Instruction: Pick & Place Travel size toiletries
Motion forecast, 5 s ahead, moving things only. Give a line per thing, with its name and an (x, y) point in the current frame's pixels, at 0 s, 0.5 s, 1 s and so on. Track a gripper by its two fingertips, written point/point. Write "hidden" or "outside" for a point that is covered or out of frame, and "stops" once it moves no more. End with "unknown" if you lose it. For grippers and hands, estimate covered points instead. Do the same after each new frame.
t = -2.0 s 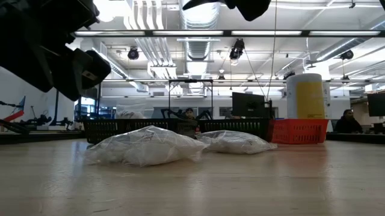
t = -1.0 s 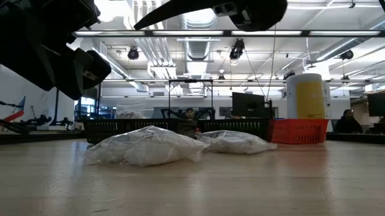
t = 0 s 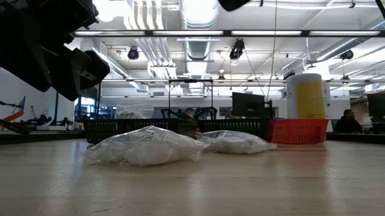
robot's left gripper: (77, 97)/(51, 88) (76, 98)/(51, 89) (73, 104)/(47, 96) (76, 99)/(51, 90) (75, 99)/(50, 90) (69, 98)/(56, 93) (64, 99)/(53, 95) (65, 94)/(54, 90) (93, 100)/(84, 96) (131, 115)/(114, 113) (176, 147)/(158, 157)
robot's right gripper: outside outside outside outside outside outside outside outside outside outside/(282, 16) outside/(280, 13)

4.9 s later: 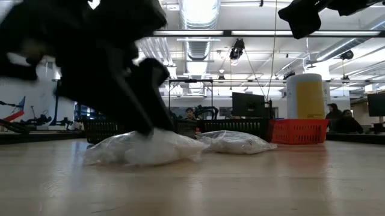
clear bag with white toiletry pack: (146, 146) (141, 146) (97, 143) (41, 142) (24, 142) stops
robot's left gripper: (171, 128)/(153, 131) (151, 159)/(128, 171) (103, 156)/(74, 167) (32, 166)/outside (8, 117)/outside (93, 81)/(71, 79) (97, 81)/(78, 79) (118, 84)/(118, 81) (133, 98)/(138, 90) (137, 107)/(146, 99) (136, 112)/(150, 106)

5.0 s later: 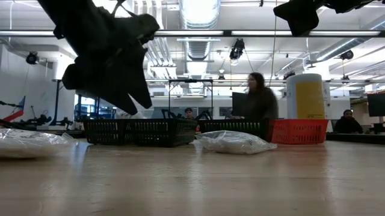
clear bag with white toiletry pack: (22, 143) (22, 143) (22, 143) (20, 143) (17, 144) (14, 144) (10, 143) (6, 143) (4, 143) (2, 142) (1, 140)
robot's left gripper: (136, 112)/(150, 106) (130, 120)/(152, 121) (94, 129)/(122, 136) (67, 136)/(97, 147) (44, 144)/(75, 158) (26, 141)/(56, 157) (12, 134)/(42, 152) outside/(27, 157) outside/(14, 159) outside/(6, 159) outside

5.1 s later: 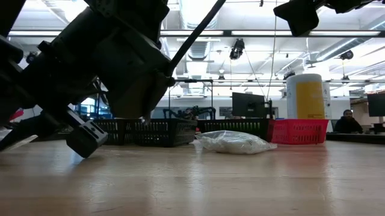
clear bag with white toiletry pack: (1, 140) (6, 138) (22, 134) (51, 131) (75, 124) (83, 109) (95, 101) (105, 96) (110, 95) (117, 87) (122, 83)
robot's left gripper: outside outside/(3, 141) (33, 127)/(34, 127) (63, 124)/(63, 125) (82, 109)/(82, 109) (90, 91)/(90, 91) (101, 76)/(102, 76) (111, 76)/(111, 76) (117, 76)/(117, 76) (121, 65)/(121, 65) (128, 64)/(128, 64)

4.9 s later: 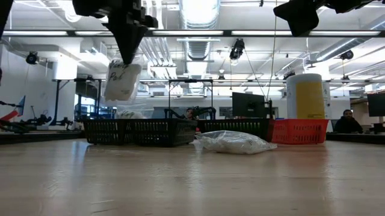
clear bag with white toiletry pack: (122, 81) (123, 89) (124, 96) (125, 103) (125, 108) (127, 111) (128, 114) (128, 114) (128, 114) (128, 115) (130, 117)
robot's left gripper: (127, 64)/(127, 64) (126, 67)/(126, 67) (129, 79)/(129, 79) (127, 91)/(127, 91) (136, 94)/(136, 94) (128, 103)/(128, 103) stops

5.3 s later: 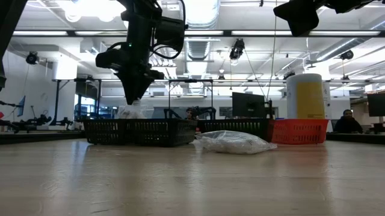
robot's left gripper: (130, 103)/(134, 103) (128, 100)/(134, 100) (126, 93)/(134, 94) (108, 92)/(119, 93) (112, 106)/(122, 104) (139, 109)/(147, 105) (155, 101)/(160, 97) (161, 135)/(163, 132) (180, 114)/(183, 109) (206, 121)/(212, 119) (215, 113)/(221, 109)

